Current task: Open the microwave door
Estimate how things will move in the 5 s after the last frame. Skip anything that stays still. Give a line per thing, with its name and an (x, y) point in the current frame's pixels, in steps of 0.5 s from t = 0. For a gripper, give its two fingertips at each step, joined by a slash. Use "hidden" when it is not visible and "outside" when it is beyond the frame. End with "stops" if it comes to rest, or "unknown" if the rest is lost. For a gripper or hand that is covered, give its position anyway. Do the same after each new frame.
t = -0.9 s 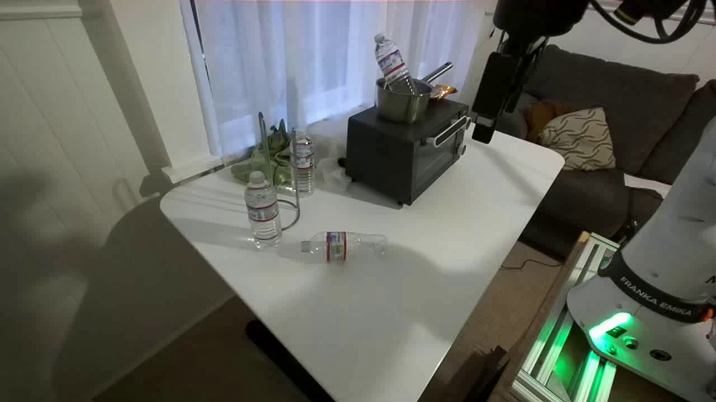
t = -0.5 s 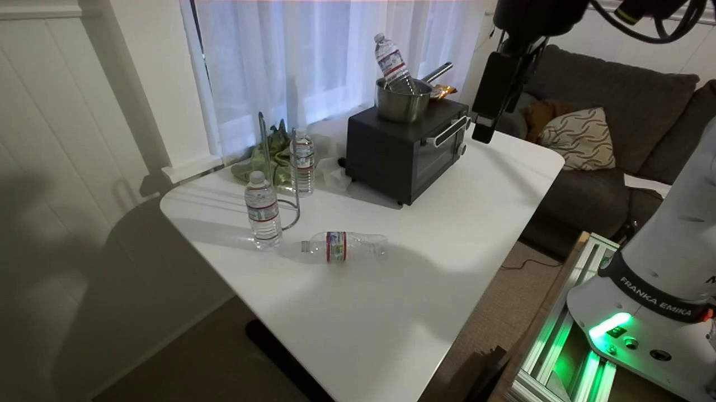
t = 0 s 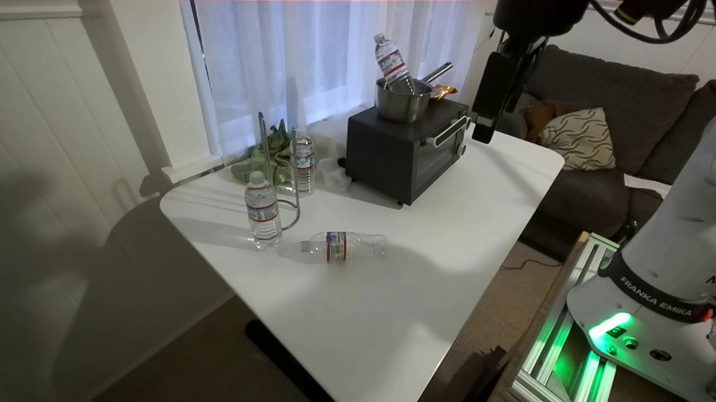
black-framed glass oven door: (436, 156) (436, 156) (436, 156) (436, 156) (436, 156) (436, 156) (436, 156) (437, 156) (438, 157) (443, 162) (448, 167)
gripper: (504, 108)/(481, 136) (506, 107)/(471, 123) (507, 120)/(465, 126) (506, 116)/(464, 116) (500, 115)/(459, 113) (495, 120)/(457, 115) (484, 137)/(450, 129) (480, 137)/(447, 127) (483, 140)/(451, 132) (499, 144)/(465, 137) (513, 155)/(478, 149)

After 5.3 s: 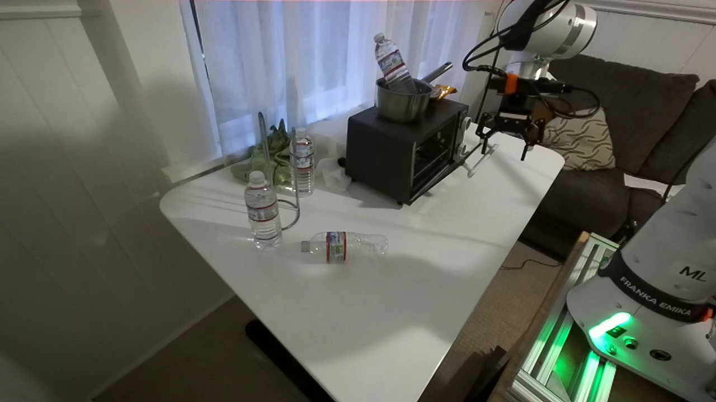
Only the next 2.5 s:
black-framed glass oven door: (451, 170) (459, 189) stops
gripper: (521, 160)/(485, 155) (540, 178)/(503, 174) (535, 176)/(499, 171) (529, 135)/(493, 130) (528, 106)/(495, 101) (530, 103)/(497, 97)

